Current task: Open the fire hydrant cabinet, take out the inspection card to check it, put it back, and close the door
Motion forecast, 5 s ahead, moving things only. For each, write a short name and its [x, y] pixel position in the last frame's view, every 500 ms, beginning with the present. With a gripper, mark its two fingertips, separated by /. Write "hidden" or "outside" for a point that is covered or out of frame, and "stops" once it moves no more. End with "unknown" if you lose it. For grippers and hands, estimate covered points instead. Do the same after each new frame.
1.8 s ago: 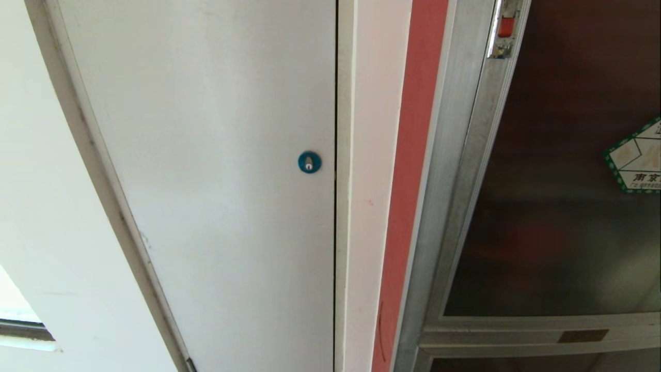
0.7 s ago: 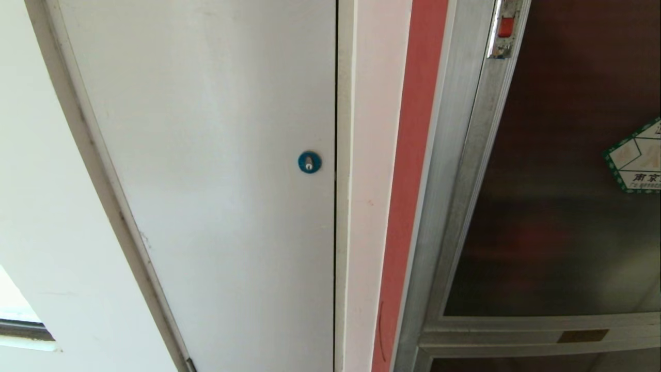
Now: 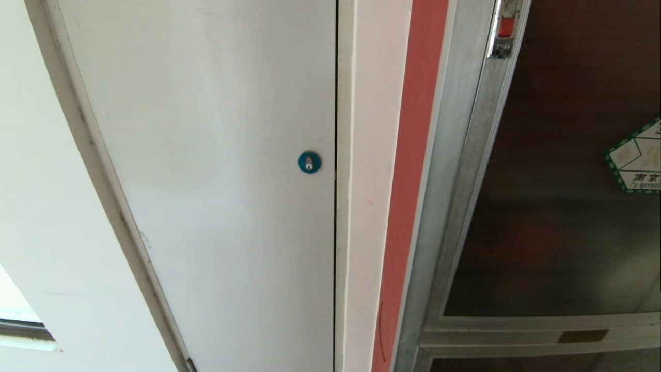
right gripper: outside [650, 18]/[653, 21] [537, 8]/[538, 12] [512, 13]/[513, 18] [514, 29]/[515, 34] [514, 33]/[515, 38] [512, 32]/[513, 38] [506, 27]/[507, 33] [498, 25]/[500, 30] [497, 32]/[499, 37] [518, 30]/[520, 36]

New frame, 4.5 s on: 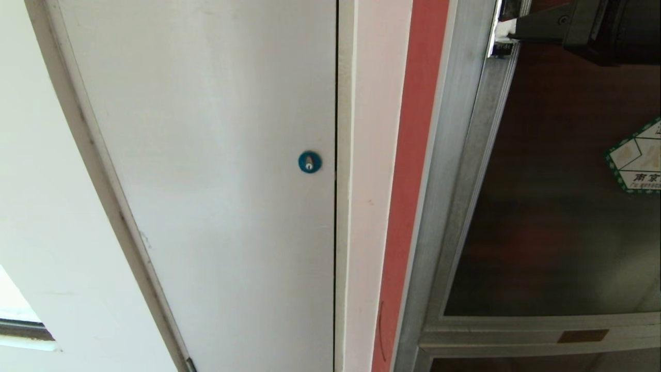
right gripper: [496, 32]/[498, 37] [517, 30]/[518, 36] [537, 29]/[539, 34] [556, 24]/[557, 31] [534, 7]/[536, 13] [498, 4]/[503, 8] [487, 3]/[493, 5] [494, 2]/[500, 3] [523, 1]/[528, 3] [562, 4]/[566, 7] [571, 11]/[574, 17]

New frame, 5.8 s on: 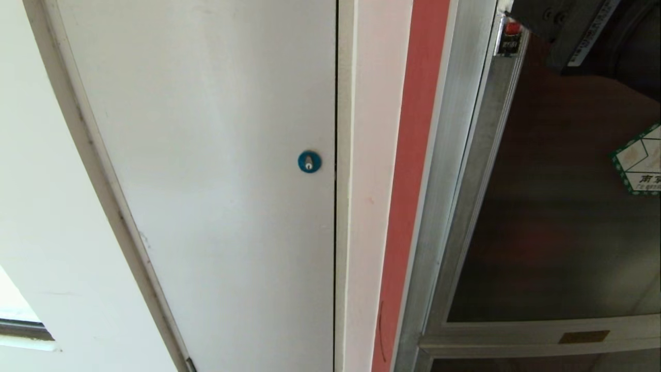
right gripper: [499, 3]/[507, 3] [500, 2]/[511, 2] [502, 2]/[514, 2] [504, 1]/[518, 1] [514, 1]/[529, 1] [525, 0]/[542, 0] [533, 0]/[553, 0] [534, 0]/[562, 0] [534, 4]/[587, 1] [559, 26]/[637, 17] [592, 44]/[657, 36]

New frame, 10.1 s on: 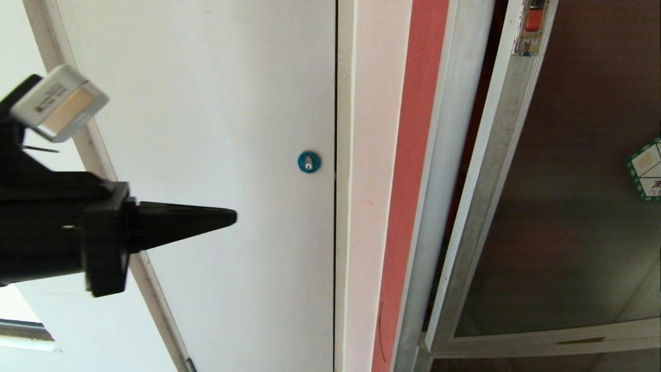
metal-framed glass cabinet door: [571, 183] [571, 183] [571, 183] [571, 183] [571, 183] [572, 183] [574, 185] [590, 205] [615, 250] [648, 300] hidden
left gripper: [236, 218]/[234, 214] [329, 225]/[327, 220] [383, 225]/[379, 221] [430, 225]/[426, 221] [450, 226]/[446, 222] [459, 225]/[455, 221] [467, 224]/[463, 220] [505, 234]/[500, 230] [557, 262]/[551, 258] [617, 306]/[610, 300] outside

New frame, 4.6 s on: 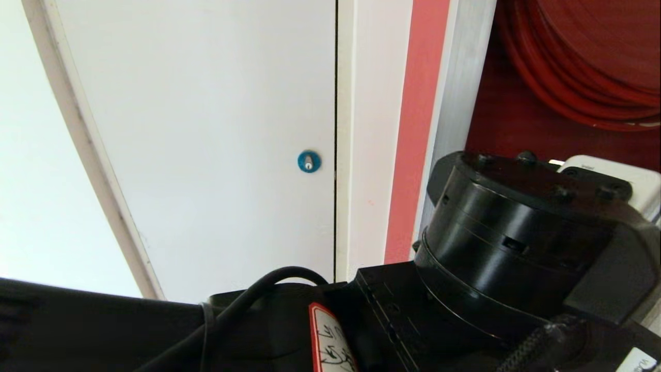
left gripper: [630, 316]/[624, 310] outside outside [532, 295]/[526, 290] [370, 240]/[366, 236] [226, 213]/[223, 210] [130, 204]/[127, 200] outside outside outside outside

